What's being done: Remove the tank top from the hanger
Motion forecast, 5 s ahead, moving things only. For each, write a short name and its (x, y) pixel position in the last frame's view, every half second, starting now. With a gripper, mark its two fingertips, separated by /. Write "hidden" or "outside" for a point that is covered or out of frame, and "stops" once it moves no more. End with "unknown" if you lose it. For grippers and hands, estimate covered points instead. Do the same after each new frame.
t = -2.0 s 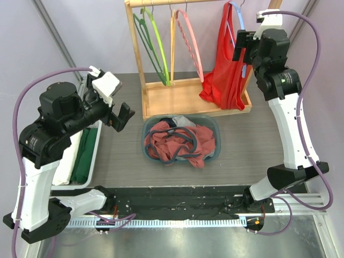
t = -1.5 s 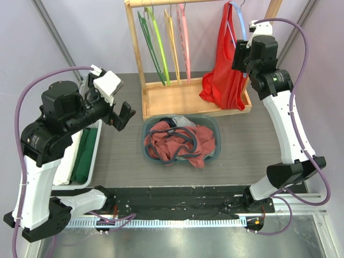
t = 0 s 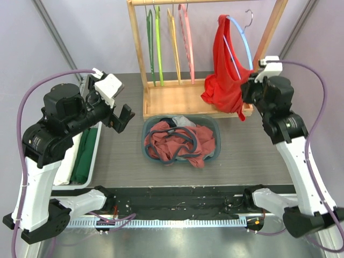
red tank top: (226, 75) (255, 70) (253, 67) (212, 60) (192, 55) (189, 52) (187, 50) (183, 67) (179, 103) (177, 122) (176, 134)
light blue hanger: (241, 47) (292, 34) (300, 12) hidden hidden hidden hidden hidden (180, 84) (176, 103) (170, 129)
robot's left gripper: (115, 94)/(135, 113) (115, 94)/(135, 113) (115, 95)/(134, 113) (114, 98)/(133, 117) (116, 98)/(134, 117) (116, 98)/(134, 117) (116, 98)/(135, 117) (116, 99)/(134, 118) (114, 103)/(130, 126) (111, 105)/(127, 132) (138, 108)/(143, 135)
robot's right gripper: (243, 85)/(246, 85) (270, 95)/(273, 94) (292, 56)/(296, 55) (244, 34)/(246, 33) (262, 18)/(264, 15) (243, 8)/(245, 5) (245, 5)/(246, 2) (232, 44)/(234, 42) (224, 101)/(225, 99) (213, 131)/(214, 129) (212, 139)/(212, 136)

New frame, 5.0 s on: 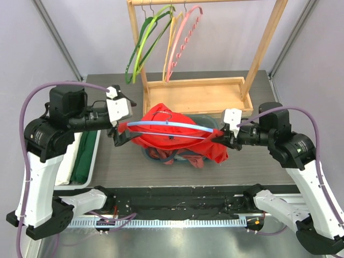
red tank top: (176, 134) (177, 135) (176, 135) (175, 134) (173, 132) (172, 129) (170, 127) (168, 126) (167, 123) stops
light blue hanger: (170, 128) (172, 130) (170, 130) (166, 128) (161, 119) (155, 111) (149, 106) (146, 105) (144, 101) (145, 101) (146, 102)
robot's left gripper: (137, 106)/(143, 133) (144, 116)/(145, 142) (146, 123)/(145, 139) (144, 126)/(144, 130) (141, 111)/(142, 115) (130, 102)/(132, 104) (129, 100)/(130, 102) (125, 98)/(127, 101) (123, 95)/(125, 97) (126, 95)/(127, 97) (128, 96)/(129, 98)
robot's right gripper: (212, 139)/(212, 136) (213, 138)/(213, 135) (212, 137)/(213, 134) (209, 136)/(210, 133) (204, 130)/(207, 123) (209, 124)/(225, 103) (202, 118)/(216, 109) (198, 110)/(203, 109) (192, 110)/(203, 106) (189, 104)/(197, 102) (188, 100)/(188, 100)

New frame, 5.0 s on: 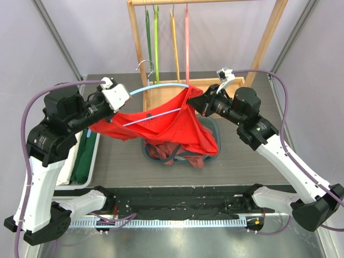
red tank top: (168, 123) (170, 124) (168, 125) (163, 129) (169, 131) (175, 133) (174, 133) (171, 133) (169, 129) (169, 125) (169, 125)
light blue hanger: (146, 102) (148, 106) (153, 98) (171, 88) (175, 103) (178, 117) (178, 120) (181, 120) (187, 114) (191, 108) (190, 108)
robot's left gripper: (127, 96)/(129, 98) (127, 99)/(129, 102) (122, 94)/(124, 96) (147, 76)/(148, 79) (160, 85)/(160, 88) (153, 99)/(153, 102) (153, 100)/(153, 103) (157, 92)/(159, 106) (120, 62)/(139, 92) (122, 112)/(140, 125) (133, 104)/(139, 107)
robot's right gripper: (188, 101)/(188, 101) (207, 95)/(207, 95) (227, 103)/(227, 103) (223, 121)/(242, 109) (238, 128)/(259, 105) (216, 128)/(226, 108) (211, 137)/(216, 121) (216, 132)/(217, 130) (222, 132)/(224, 129) (228, 126)/(230, 124) (229, 127)/(230, 125)

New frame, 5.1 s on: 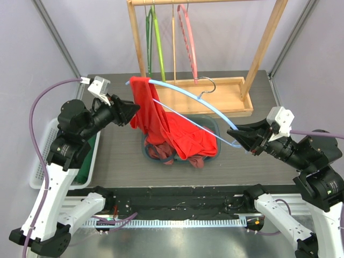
red tank top: (169, 125) (169, 126) (167, 123) (162, 115) (166, 116) (175, 116) (178, 133) (179, 141) (179, 144) (177, 143) (175, 143)
light blue hanger: (190, 109) (190, 110) (192, 112) (210, 118) (250, 115) (267, 98) (267, 86) (255, 81) (240, 76) (233, 60) (226, 45)
robot's left gripper: (133, 103)/(139, 105) (135, 102)/(143, 106) (138, 100)/(138, 100) (123, 72)/(123, 72) (142, 57)/(142, 57) (169, 56)/(169, 56) (183, 106)/(183, 106) (168, 140)/(168, 140) (159, 129)/(167, 147) (156, 121)/(164, 141) (142, 107)/(153, 130)
robot's right gripper: (229, 128)/(230, 125) (228, 129)/(230, 126) (229, 130)/(231, 128) (247, 140)/(249, 137) (287, 168)/(290, 165) (282, 124)/(286, 123) (281, 114)/(285, 114) (270, 108)/(273, 108) (255, 97)/(258, 96) (252, 82)/(256, 82) (240, 57)/(243, 57)

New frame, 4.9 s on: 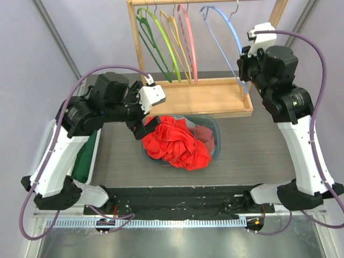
light blue hanger: (227, 45) (218, 40) stops
robot's left gripper: (145, 107)/(156, 130) (130, 106)/(144, 127) (123, 103)/(139, 123) (122, 104)/(137, 123) (124, 106)/(139, 125) (126, 111)/(141, 128) (126, 111)/(141, 128) (125, 110)/(140, 127) (124, 110)/(139, 127) (122, 110)/(137, 127) (118, 112)/(134, 128)
robot's right gripper: (241, 61)/(244, 60) (232, 47)/(235, 46) (227, 48)/(230, 47) (218, 71)/(235, 67) (225, 102)/(247, 97) (197, 136)/(212, 124) (192, 166)/(205, 154) (197, 147)/(200, 145) (201, 149)/(208, 146) (201, 143)/(220, 139) (217, 127)/(240, 124)

